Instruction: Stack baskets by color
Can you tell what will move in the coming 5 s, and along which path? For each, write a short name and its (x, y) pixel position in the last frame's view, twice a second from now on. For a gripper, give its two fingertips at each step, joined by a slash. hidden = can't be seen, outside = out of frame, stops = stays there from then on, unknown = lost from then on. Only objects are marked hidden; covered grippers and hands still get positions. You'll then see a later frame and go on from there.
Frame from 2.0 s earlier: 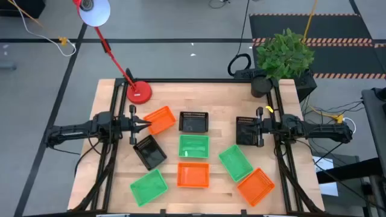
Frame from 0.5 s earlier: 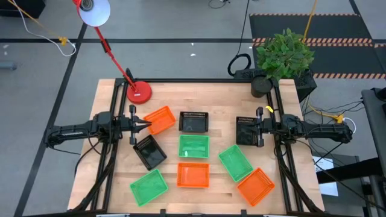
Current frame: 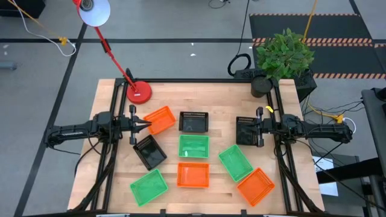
robot's right gripper: (241, 127)/(241, 127) (241, 127)/(241, 127) (241, 127)/(241, 127) (241, 127)/(241, 127) (242, 127)/(242, 127) (248, 122)/(248, 122) (248, 118)/(248, 118) (249, 118)/(249, 117) (247, 119)/(247, 119) stops

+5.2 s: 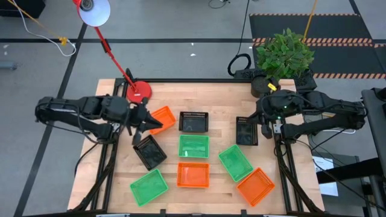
orange plastic basket: (256, 187) (256, 187) (256, 187) (256, 187) (253, 187) (248, 189) (242, 190) (225, 180) (211, 173) (201, 173) (194, 173)
green plastic basket: (236, 163) (236, 163) (236, 163) (236, 163) (234, 160) (228, 154) (223, 148) stops
robot's left gripper: (164, 125)/(163, 127) (175, 136)/(175, 138) (177, 137)/(177, 139) (177, 137)/(177, 139) (178, 137)/(178, 139) (178, 137)/(178, 139) (178, 137)/(178, 139) (176, 138)/(176, 139) (174, 137)/(174, 139) (167, 135)/(167, 137) (167, 135)/(167, 137)
robot's right gripper: (245, 121)/(245, 121) (253, 144)/(253, 144) (257, 163)/(257, 163) (257, 169)/(256, 165) (257, 171)/(256, 166) (261, 174)/(260, 173) (254, 182)/(254, 182) (240, 174)/(240, 174) (226, 163)/(226, 163) (211, 164)/(211, 164) (206, 164)/(206, 163)

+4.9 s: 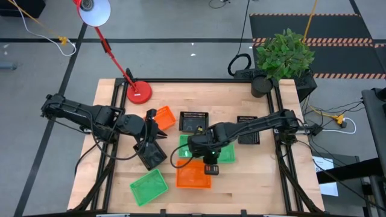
robot's left gripper: (167, 135)/(167, 137) (167, 135)/(167, 137) (167, 135)/(167, 137) (167, 135)/(167, 137) (167, 136)/(167, 137) (159, 148)/(159, 150) (147, 151)/(145, 159) (142, 152)/(138, 160) (141, 153)/(139, 158) (139, 156)/(139, 157) (141, 158)/(140, 159)
robot's right gripper: (207, 164)/(207, 163) (203, 162)/(203, 162) (206, 162)/(206, 162) (206, 164)/(206, 162) (204, 164)/(204, 160) (208, 167)/(208, 163) (212, 173)/(211, 169) (216, 172)/(216, 168) (224, 167)/(223, 163) stops

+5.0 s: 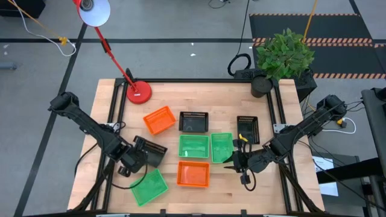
black plastic basket: (150, 152) (160, 140) (173, 116) (181, 117) (189, 117) (193, 118) (194, 119) stops
robot's left gripper: (141, 158)/(140, 159) (150, 147)/(150, 148) (165, 125)/(165, 126) (178, 119)/(178, 119) (183, 123)/(183, 123) (188, 126)/(188, 127) (189, 126)/(189, 127) (191, 125)/(191, 128) (194, 122)/(194, 128) stops

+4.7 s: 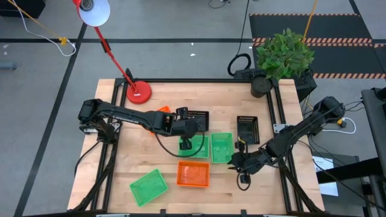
green plastic basket: (223, 148) (223, 146) (224, 145) (223, 145) (221, 141) (210, 135) (197, 143) (195, 149) stops
robot's left gripper: (193, 125)/(194, 129) (194, 125)/(195, 129) (194, 125)/(195, 129) (194, 126)/(195, 130) (193, 133)/(193, 138) (176, 136)/(177, 141) (167, 137)/(167, 141) stops
robot's right gripper: (227, 168)/(227, 164) (226, 164)/(225, 157) (228, 161)/(228, 160) (229, 159)/(229, 159) (230, 154)/(230, 154) (224, 144)/(224, 144) (211, 146)/(210, 146) (209, 146)/(209, 146) stops

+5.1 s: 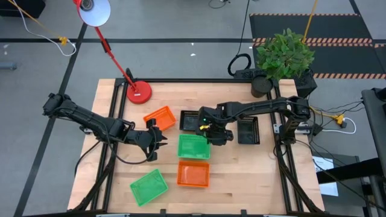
robot's left gripper: (167, 139)/(167, 143) (167, 139)/(167, 143) (167, 139)/(167, 143) (167, 139)/(167, 143) (167, 139)/(167, 143) (167, 146)/(167, 149) (172, 149)/(172, 153) (175, 151)/(175, 155) (176, 153)/(176, 157) (174, 155)/(174, 159) (160, 166)/(159, 170)
robot's right gripper: (207, 144)/(207, 144) (205, 143)/(205, 142) (204, 143)/(204, 143) (204, 143)/(204, 143) (208, 145)/(203, 142) (216, 155)/(214, 151) (220, 154)/(219, 150) stops

